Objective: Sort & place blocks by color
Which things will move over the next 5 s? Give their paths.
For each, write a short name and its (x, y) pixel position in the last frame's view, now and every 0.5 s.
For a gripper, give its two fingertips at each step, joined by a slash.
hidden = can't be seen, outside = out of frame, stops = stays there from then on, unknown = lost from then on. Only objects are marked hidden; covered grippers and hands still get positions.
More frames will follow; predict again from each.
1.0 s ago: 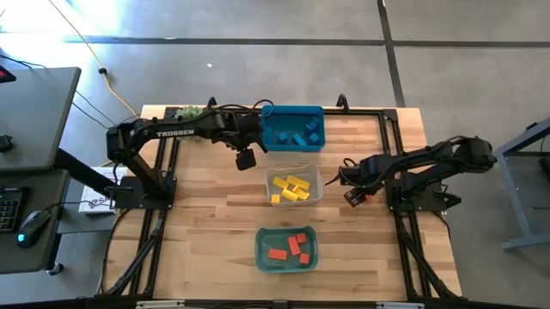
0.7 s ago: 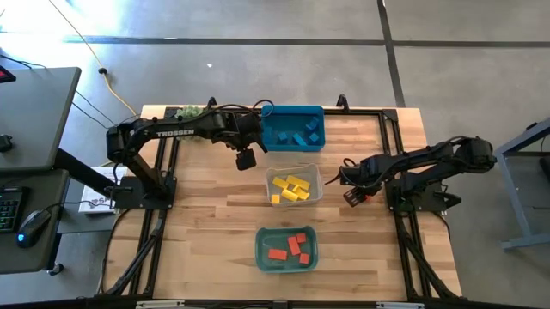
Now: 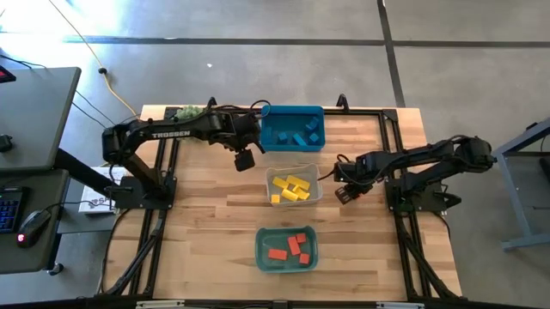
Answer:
red rectangular block: hidden hidden hidden (298, 212) (294, 239) stops
robot's left gripper: (245, 142)/(249, 153) (235, 140)/(239, 152) (228, 145)/(232, 156) (226, 146)/(229, 157) (231, 153)/(233, 164) (230, 162)/(231, 173) (218, 164)/(218, 175) stops
robot's right gripper: (352, 195)/(356, 193) (344, 193)/(348, 191) (325, 185)/(329, 183) (295, 222)/(298, 218) (298, 243)/(301, 237) (295, 240)/(300, 231) (285, 208)/(289, 202) (288, 173)/(288, 166) (343, 146)/(343, 134) (362, 155)/(363, 144) (352, 172)/(352, 162)

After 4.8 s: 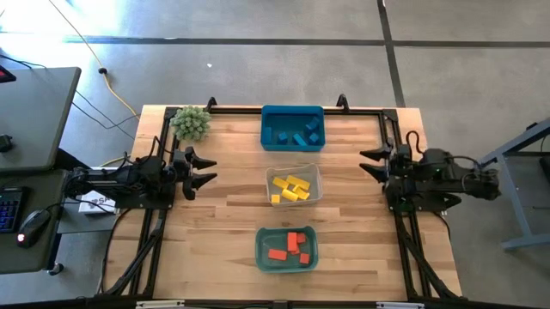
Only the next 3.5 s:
robot's right gripper: (359, 164)/(359, 153) (345, 178)/(345, 169) stops

